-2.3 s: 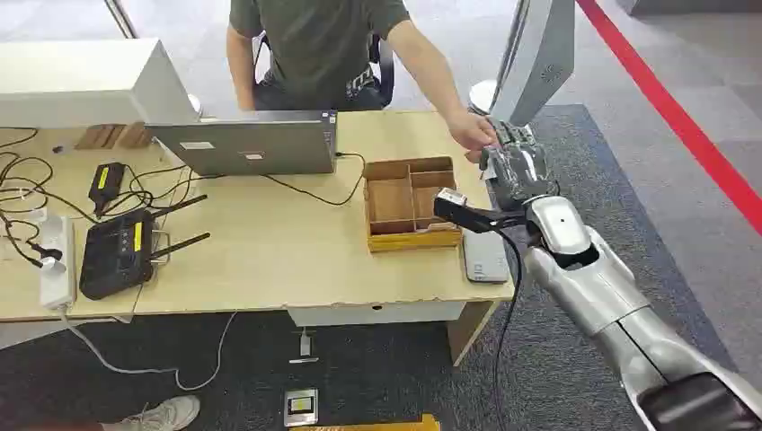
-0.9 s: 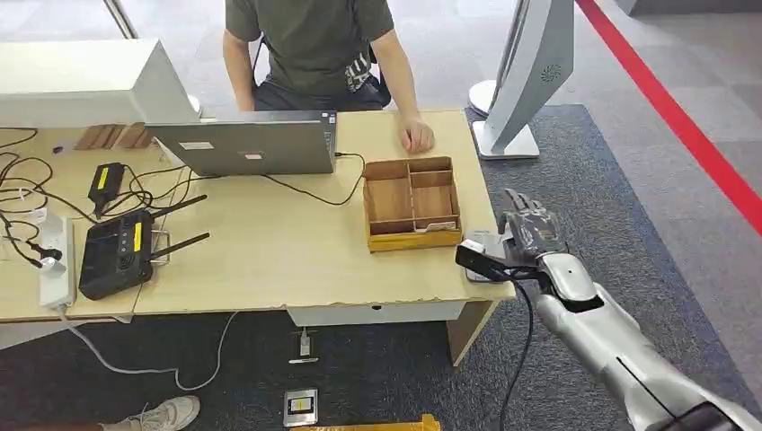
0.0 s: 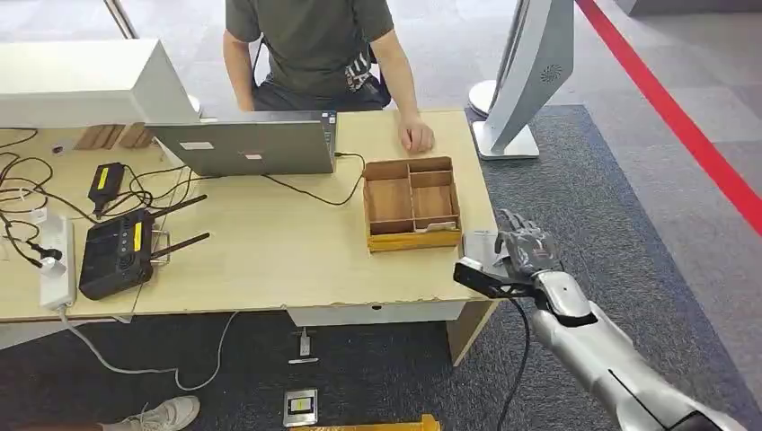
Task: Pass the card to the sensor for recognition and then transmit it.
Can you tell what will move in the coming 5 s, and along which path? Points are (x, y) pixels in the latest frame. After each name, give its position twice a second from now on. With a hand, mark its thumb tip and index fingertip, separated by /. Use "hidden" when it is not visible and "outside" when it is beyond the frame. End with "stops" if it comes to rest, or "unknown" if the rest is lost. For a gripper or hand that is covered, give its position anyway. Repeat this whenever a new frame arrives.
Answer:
white printed card: (481, 248) (500, 244) (526, 175) (483, 131) (444, 134) (408, 126) (383, 116) (371, 124) hidden hidden hidden
five-fingered robot hand: (497, 243)/(502, 212) (503, 238)/(512, 205) (516, 167)/(529, 125) (470, 121)/(481, 73) (438, 126)/(446, 86) (416, 136)/(416, 105) (431, 148)/(419, 118) (472, 174)/(459, 136) (482, 220)/(467, 176) (476, 226)/(462, 180) (466, 229)/(455, 183)
human hand: (404, 144)/(412, 151) (404, 144)/(412, 151) (403, 143)/(412, 151) (395, 96)/(411, 111) (406, 119)/(419, 120) (401, 125)/(411, 123) (375, 115)/(386, 123) (362, 121)/(374, 134) (356, 124)/(365, 134) stops

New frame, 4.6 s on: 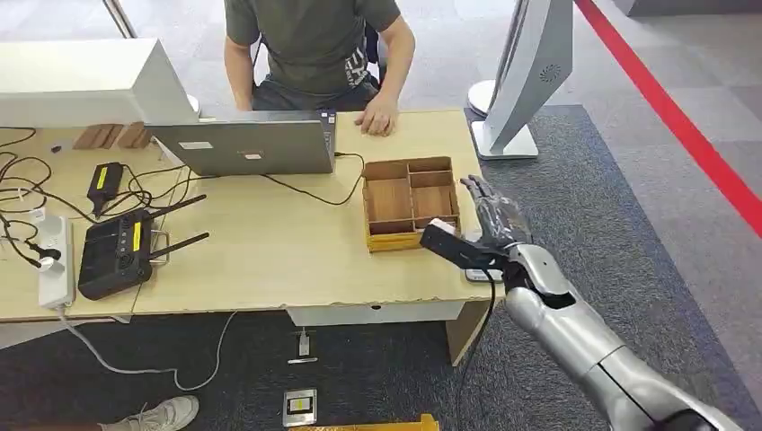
five-fingered robot hand: (475, 226)/(462, 180) (464, 230)/(453, 183) (458, 232)/(448, 188) (458, 232)/(450, 196) (458, 230)/(452, 200) (452, 232)/(441, 198) (448, 233)/(436, 200) (445, 234)/(434, 203) (446, 233)/(443, 204) (446, 232)/(452, 205) (442, 233)/(452, 200)

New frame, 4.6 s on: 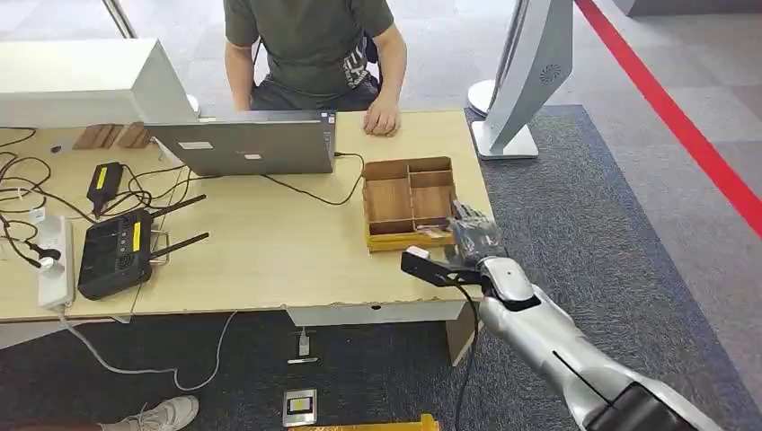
beige card: (433, 230) (435, 231) (436, 232) (435, 220) (431, 200) (442, 144) (448, 143) (424, 135) (401, 127) (382, 121) (380, 122)
five-fingered robot hand: (446, 232)/(454, 205) (441, 233)/(452, 199) (436, 234)/(451, 193) (434, 217)/(447, 174) (436, 187)/(442, 146) (444, 125)/(449, 85) (449, 123)/(455, 81) (447, 139)/(460, 91) (445, 155)/(464, 101) (466, 177)/(494, 119) (581, 220)/(624, 171)
human hand: (364, 123)/(367, 132) (364, 123)/(367, 132) (363, 123)/(367, 132) (364, 122)/(367, 132) (364, 121)/(368, 132) (385, 99)/(396, 108) (429, 129)/(444, 132) (410, 123)/(422, 128) (392, 117)/(400, 124) (377, 113)/(382, 120) (373, 116)/(381, 121)

